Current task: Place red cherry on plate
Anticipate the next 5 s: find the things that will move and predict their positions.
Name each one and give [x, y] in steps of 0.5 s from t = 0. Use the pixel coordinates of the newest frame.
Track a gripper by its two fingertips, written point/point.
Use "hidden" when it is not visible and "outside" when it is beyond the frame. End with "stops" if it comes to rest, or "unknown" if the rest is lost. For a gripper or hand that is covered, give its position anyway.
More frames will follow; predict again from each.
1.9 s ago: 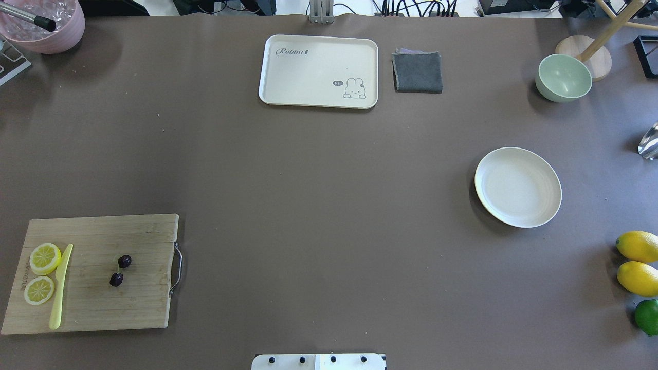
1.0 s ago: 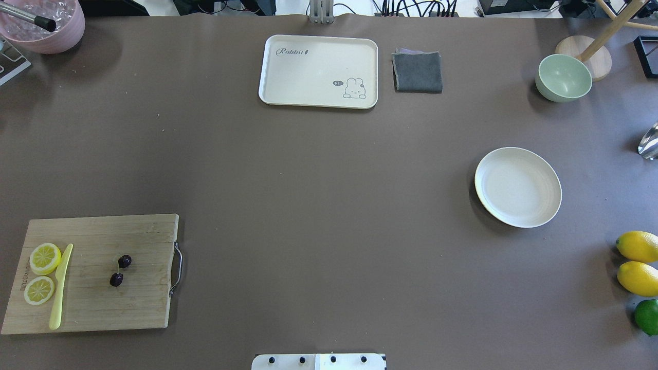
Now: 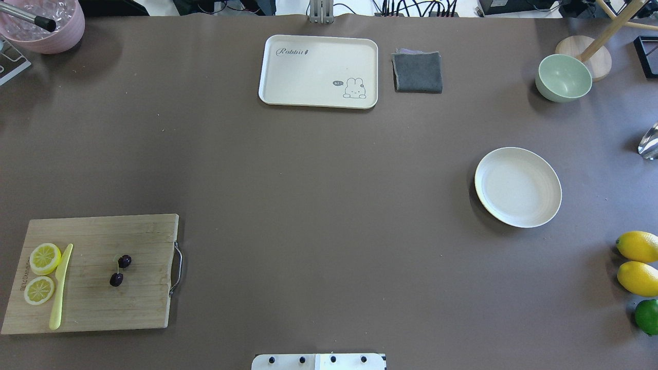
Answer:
round cream plate: [518, 187] [518, 187] [518, 187] [518, 187] [518, 187] [518, 187] [518, 188] [517, 188] [511, 190] [446, 201] [381, 212]
robot's left gripper: outside outside outside outside outside/[4, 148] [6, 151]/[41, 158] [37, 163]/[74, 168] [47, 164]/[84, 168] [50, 165]/[88, 169] [80, 188]/[119, 190] [88, 223]/[128, 228]
robot's right gripper: outside outside outside outside [639, 166]/outside [572, 160]/[600, 154] [549, 172]/[576, 165] [543, 182]/[561, 176] [542, 180]/[545, 179] [497, 177]/[499, 177] [421, 205]/[423, 205]

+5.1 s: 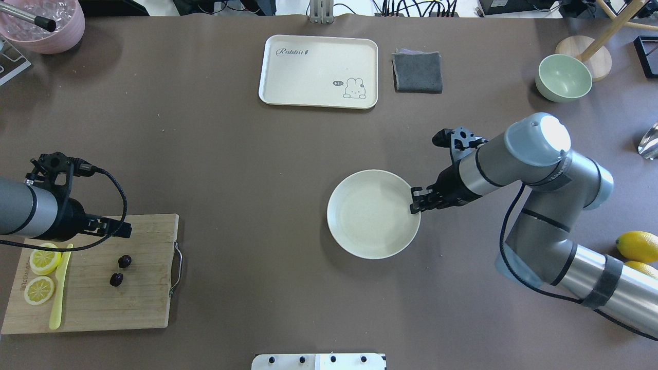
round cream plate: [373, 214] [336, 231] [322, 234] stops
pair of dark red cherries: [120, 270] [120, 270] [120, 270] [125, 268] [160, 254] [248, 224] [303, 226] [321, 233] [323, 236] stops
robot's left gripper: [87, 225]/[127, 231] [82, 247]/[120, 255] [99, 260]/[118, 265] [112, 266]/[113, 266] [147, 250]/[148, 250] [239, 219]/[240, 219] [300, 222]/[301, 222] [315, 230]/[316, 230] [315, 234]/[317, 234] [299, 217]/[325, 219] [201, 147]/[242, 156]
robot's right gripper: [414, 209]/[416, 209] [373, 230]/[375, 230] [361, 233]/[363, 234] [358, 233]/[361, 233] [351, 211]/[380, 216] [416, 169]/[449, 175] [510, 164]/[541, 166] [533, 168]/[564, 169] [536, 162]/[567, 163] [543, 153]/[575, 155] [585, 135]/[618, 134]

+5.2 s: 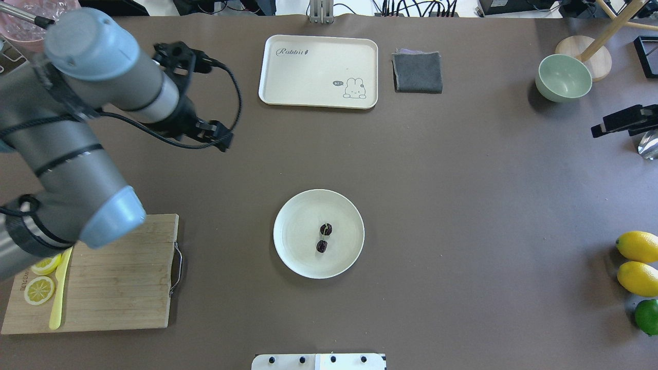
robot's left gripper: [143, 124]/[182, 137] outside outside outside outside outside outside outside outside stops
robot's right gripper: [616, 129]/[651, 125] outside outside outside outside outside outside outside outside stops

